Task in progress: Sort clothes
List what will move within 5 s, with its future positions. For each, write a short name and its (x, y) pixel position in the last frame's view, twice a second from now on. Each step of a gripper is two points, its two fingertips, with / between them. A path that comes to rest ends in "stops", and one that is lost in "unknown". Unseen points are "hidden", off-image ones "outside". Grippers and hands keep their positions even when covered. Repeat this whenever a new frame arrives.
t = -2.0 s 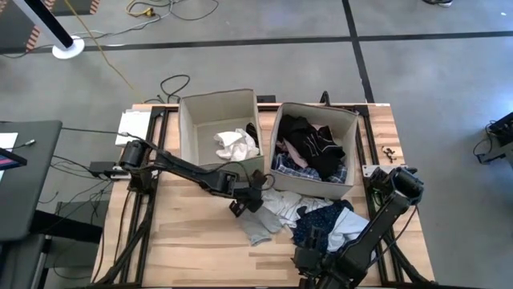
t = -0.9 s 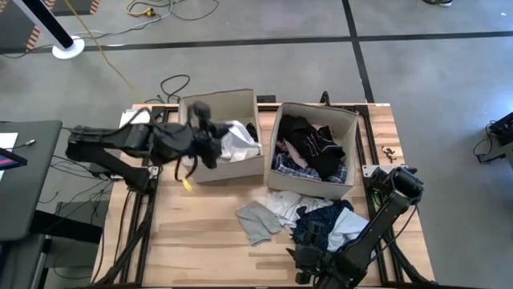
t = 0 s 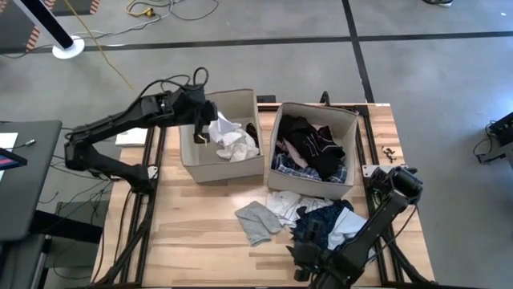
white sock: (222, 128) (222, 141) stops
white sock: (285, 206) (285, 206) (285, 206) (285, 206) (285, 206) (279, 210) (271, 221) (267, 230) stops
striped white sock with tag: (295, 215) (295, 215) (295, 215) hidden hidden (289, 224) (285, 235) (283, 242) stops
robot's left gripper: (216, 114)/(216, 114) (211, 118)/(211, 122) (213, 113)/(215, 123) (218, 109)/(220, 121) (219, 118)/(221, 130) (226, 139)/(224, 151) (225, 172)/(219, 184) (224, 174)/(219, 186) (228, 197)/(220, 208) (231, 215)/(223, 224) (232, 217)/(224, 226)
robot's right gripper: (287, 246)/(290, 232) (284, 242)/(288, 229) (282, 229)/(289, 218) (277, 211)/(286, 203) (283, 212)/(287, 209) (285, 212)/(285, 212) (281, 223)/(283, 220) (277, 237)/(282, 226) (272, 233)/(276, 224) (267, 237)/(271, 228) (269, 236)/(272, 228)

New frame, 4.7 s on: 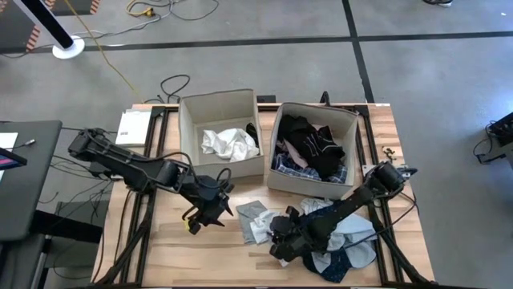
white sock: (265, 227) (265, 227) (265, 227) (265, 227) (265, 227) (263, 225) (263, 223) (259, 224) (258, 222) (256, 218) (251, 210)
robot's left gripper: (232, 216)/(224, 226) (232, 217)/(225, 226) (232, 217)/(224, 226) (233, 217)/(225, 226) (233, 217)/(225, 226) (239, 219)/(231, 228) (259, 215)/(251, 228) (265, 224)/(253, 241) (260, 228)/(249, 241) (254, 235)/(254, 235) (256, 223)/(256, 223)
robot's right gripper: (268, 235)/(271, 226) (272, 234)/(274, 227) (270, 228)/(272, 221) (269, 230)/(272, 223) (271, 228)/(271, 227) (265, 224)/(266, 224) (266, 227)/(266, 227) (259, 234)/(259, 234) (252, 237)/(252, 237) (258, 239)/(258, 238) (276, 248)/(278, 234)

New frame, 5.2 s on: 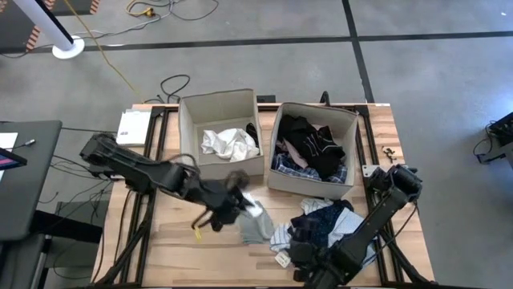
white sock: (249, 206) (223, 140) (214, 123) (215, 135) (217, 145) (219, 151) stops
robot's left gripper: (254, 207)/(254, 207) (228, 131)/(228, 131) (212, 108)/(212, 108) (215, 120)/(215, 121) (218, 141)/(218, 141) (218, 142)/(218, 150) (223, 130)/(222, 143) (225, 150)/(220, 165) (219, 190)/(210, 204) (218, 212)/(209, 224) (220, 216)/(212, 228)
robot's right gripper: (285, 248)/(288, 232) (293, 250)/(298, 235) (295, 252)/(300, 237) (294, 252)/(299, 237) (294, 252)/(298, 237) (291, 252)/(295, 236) (290, 252)/(294, 237) (280, 249)/(283, 233) (278, 252)/(279, 236) (280, 250)/(282, 235) (282, 247)/(283, 238)

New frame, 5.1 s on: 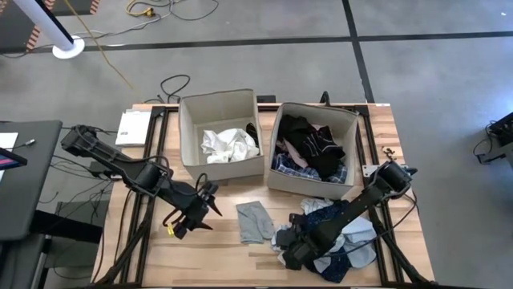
striped white sock with tag: (282, 239) (276, 244) (263, 229) (249, 214) (245, 200) (241, 185) (235, 171) (229, 158) (223, 144) stops
robot's left gripper: (221, 216)/(212, 228) (227, 215)/(218, 228) (234, 213)/(227, 225) (243, 210)/(237, 220) (245, 211)/(244, 213) (242, 195)/(241, 196) (220, 141)/(220, 141) (220, 124)/(220, 124) (221, 131)/(221, 132) (222, 132)/(222, 134) (219, 124)/(220, 134)
robot's right gripper: (283, 246)/(283, 240) (277, 249)/(277, 248) (261, 229)/(261, 229) (250, 215)/(250, 214) (249, 215)/(249, 214) (256, 219)/(256, 202) (276, 227)/(279, 208) (280, 239)/(284, 220) (273, 242)/(276, 223) (262, 240)/(265, 223) (258, 234)/(262, 219)

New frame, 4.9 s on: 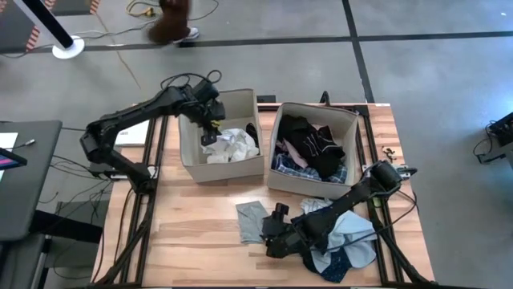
grey sock: (255, 222) (254, 221) (273, 201) (297, 168) (311, 155) (310, 156) (311, 159) stops
robot's left gripper: (220, 126)/(221, 135) (216, 123)/(215, 135) (220, 149)/(216, 162) (253, 198)/(246, 209) (291, 213)/(285, 224) (307, 226)/(301, 236) (319, 231)/(312, 240) (311, 236)/(311, 236) (305, 242)/(305, 242) stops
robot's right gripper: (259, 236)/(263, 220) (257, 228)/(259, 223) (270, 211)/(270, 211) (309, 159)/(309, 159) (320, 153)/(320, 153) (319, 159)/(323, 152) (314, 171)/(327, 153) (317, 168)/(329, 154) (313, 167)/(322, 156) (296, 151)/(296, 151) (310, 153)/(310, 153)

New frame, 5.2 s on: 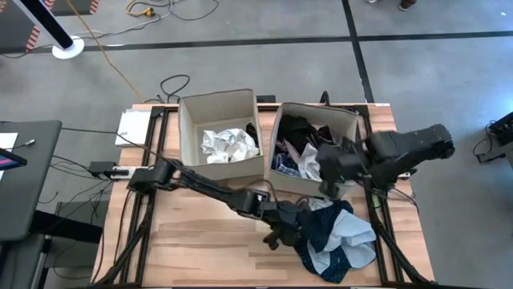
navy dotted garment with light blue inside: (333, 239) (318, 236) (302, 232) (285, 228) (268, 225) (286, 195) (301, 171) (299, 178) (299, 181) (301, 180) (303, 179)
pale patterned sock: (316, 206) hidden hidden hidden hidden (256, 198) stops
robot's left gripper: (306, 237)/(306, 237) (295, 203)/(295, 203) (286, 195)/(286, 195) (284, 199)/(284, 199) (281, 193)/(281, 193) (284, 166)/(284, 166) (282, 131)/(281, 139) (265, 162)/(256, 178) (266, 182)/(260, 196) (282, 182)/(279, 196) (281, 188)/(281, 188)
robot's right gripper: (319, 169)/(319, 168) (344, 213)/(344, 211) (331, 224)/(340, 205) (291, 216)/(301, 199) (270, 210)/(271, 208) (300, 153)/(300, 153) (336, 110)/(336, 110) (322, 125)/(325, 123) (325, 138)/(332, 131) (320, 148)/(331, 131) (325, 196)/(330, 177)

